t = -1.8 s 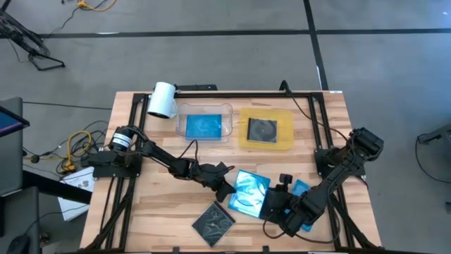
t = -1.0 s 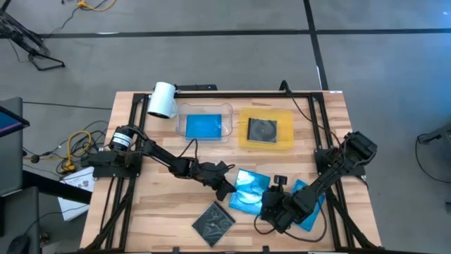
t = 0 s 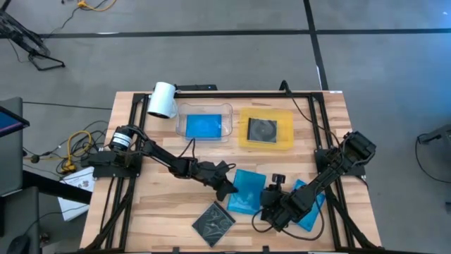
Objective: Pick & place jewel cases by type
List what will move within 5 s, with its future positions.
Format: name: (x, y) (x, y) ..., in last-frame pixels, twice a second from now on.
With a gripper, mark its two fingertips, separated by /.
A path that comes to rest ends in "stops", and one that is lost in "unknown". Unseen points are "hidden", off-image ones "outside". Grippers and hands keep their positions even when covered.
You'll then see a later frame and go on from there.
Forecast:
blue Blu-ray case: (247, 192) (248, 192) (248, 191) (245, 184) (229, 161) (213, 137) (205, 121) (200, 108) (200, 110) (200, 114) (200, 117)
robot's left gripper: (238, 189)/(239, 191) (238, 190)/(238, 191) (238, 192)/(238, 193) (237, 187)/(237, 187) (231, 172)/(231, 173) (208, 142)/(208, 143) (194, 123)/(195, 124) (188, 105)/(189, 106) (192, 111)/(192, 112) (192, 111)/(192, 112) (194, 115)/(194, 116)
robot's right gripper: (263, 195)/(264, 190) (263, 194)/(264, 190) (266, 188)/(268, 184) (267, 183)/(269, 179) (267, 182)/(269, 178) (267, 181)/(269, 177) (265, 174)/(267, 170) (265, 168)/(267, 164) stops

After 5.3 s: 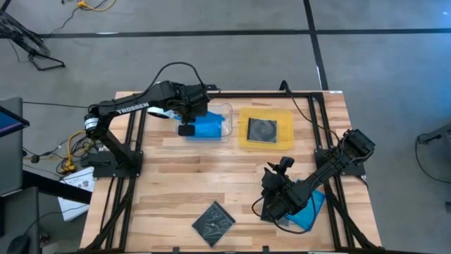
blue Blu-ray case: (200, 119) (198, 122) (197, 124) (197, 124) (197, 124) (197, 124) (199, 125) (201, 124) (204, 125) stops
robot's left gripper: (194, 116)/(194, 117) (192, 118)/(192, 119) (192, 122)/(192, 123) (193, 123)/(193, 124) (192, 124)/(192, 125) (192, 126)/(192, 127) (194, 124)/(194, 127) (196, 121)/(196, 124) (198, 115)/(198, 118) (198, 114)/(198, 117) (208, 119)/(208, 123)

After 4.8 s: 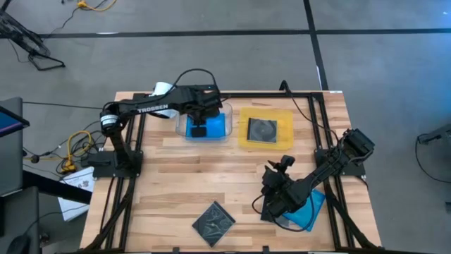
blue Blu-ray case: (303, 205) (303, 205) (303, 205) (303, 205) (303, 205) (302, 205) (297, 205) (292, 207) (291, 205) (287, 203) (272, 195)
black CD jewel case: (276, 207) (276, 207) (276, 207) (276, 207) (276, 207) (276, 207) (276, 207) (276, 207) (276, 207) (274, 206) (261, 200)
robot's left gripper: (201, 116)/(201, 119) (222, 135)/(222, 138) (225, 171)/(223, 174) (217, 180)/(216, 184) (217, 184)/(215, 187) (215, 187)/(214, 190) (212, 191)/(211, 194) (209, 190)/(208, 193) (212, 188)/(210, 192) stops
robot's right gripper: (266, 165)/(268, 161) (275, 160)/(278, 157) (282, 194)/(284, 190) (295, 206)/(298, 202) (298, 211)/(300, 207) (291, 210)/(293, 206) (275, 203)/(277, 198) (267, 193)/(269, 188) (291, 214)/(293, 210) (294, 214)/(296, 210) (277, 203)/(278, 199)

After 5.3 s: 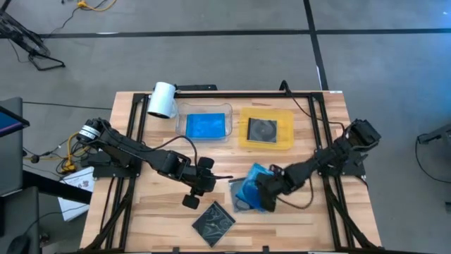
blue Blu-ray case: (257, 188) (256, 186) (257, 186) (257, 186) (257, 186) (261, 183) (266, 179) (270, 176) stops
black CD jewel case: (214, 224) (214, 224) (214, 224) (214, 224) (214, 224) (220, 218) (226, 213) (233, 207) stops
black CD jewel case: (246, 194) (245, 194) (245, 194) (245, 194) (245, 194) (250, 191) (255, 188) (259, 186) stops
robot's left gripper: (212, 187)/(211, 191) (209, 190)/(208, 194) (199, 226)/(197, 229) (196, 231)/(194, 235) (194, 238)/(193, 241) (196, 237)/(194, 241) (207, 220)/(206, 223) (214, 207)/(213, 210) stops
robot's right gripper: (262, 193)/(263, 189) (256, 185)/(256, 181) (246, 199)/(246, 194) (242, 197)/(242, 192) (242, 197)/(242, 192) (244, 199)/(243, 194) (246, 199)/(246, 194) (255, 212)/(255, 207) (250, 217)/(254, 212) (249, 222)/(255, 218) (249, 221)/(255, 217)

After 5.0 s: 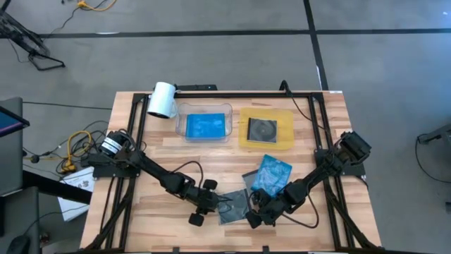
black CD jewel case: (233, 207) (232, 206) (231, 203) (230, 201) (230, 202) (230, 202) (230, 202) (229, 204) (218, 189) stops
robot's left gripper: (215, 206)/(214, 209) (215, 206)/(214, 209) (213, 203)/(212, 206) (214, 202)/(213, 206) (217, 205)/(216, 208) (212, 205)/(212, 209) (211, 207)/(210, 210) (211, 207)/(210, 210) (207, 197)/(207, 201) (203, 188)/(203, 191) (202, 190)/(202, 193)
robot's right gripper: (249, 221)/(255, 217) (244, 217)/(250, 214) (243, 215)/(249, 211) (244, 214)/(250, 211) (244, 215)/(249, 211) (243, 215)/(249, 212) (243, 215)/(248, 211) (243, 215)/(248, 211) (243, 214)/(248, 211) (236, 211)/(240, 206) (233, 201)/(236, 194)

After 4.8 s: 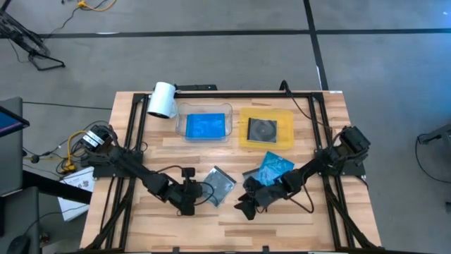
robot's left gripper: (202, 189)/(202, 192) (202, 196)/(202, 199) (197, 202)/(197, 205) (199, 197)/(200, 200) (201, 186)/(202, 189) (199, 176)/(200, 179) (202, 176)/(202, 179) (206, 183)/(207, 186) (207, 185)/(208, 188) (203, 185)/(203, 188) (202, 184)/(202, 187)
robot's right gripper: (234, 207)/(237, 201) (231, 188)/(235, 182) (229, 177)/(233, 171) (229, 177)/(233, 172) (232, 187)/(235, 181) (236, 191)/(238, 185) (235, 188)/(237, 182) (236, 185)/(239, 180) (234, 187)/(237, 182) (230, 189)/(232, 185) (225, 187)/(227, 182)

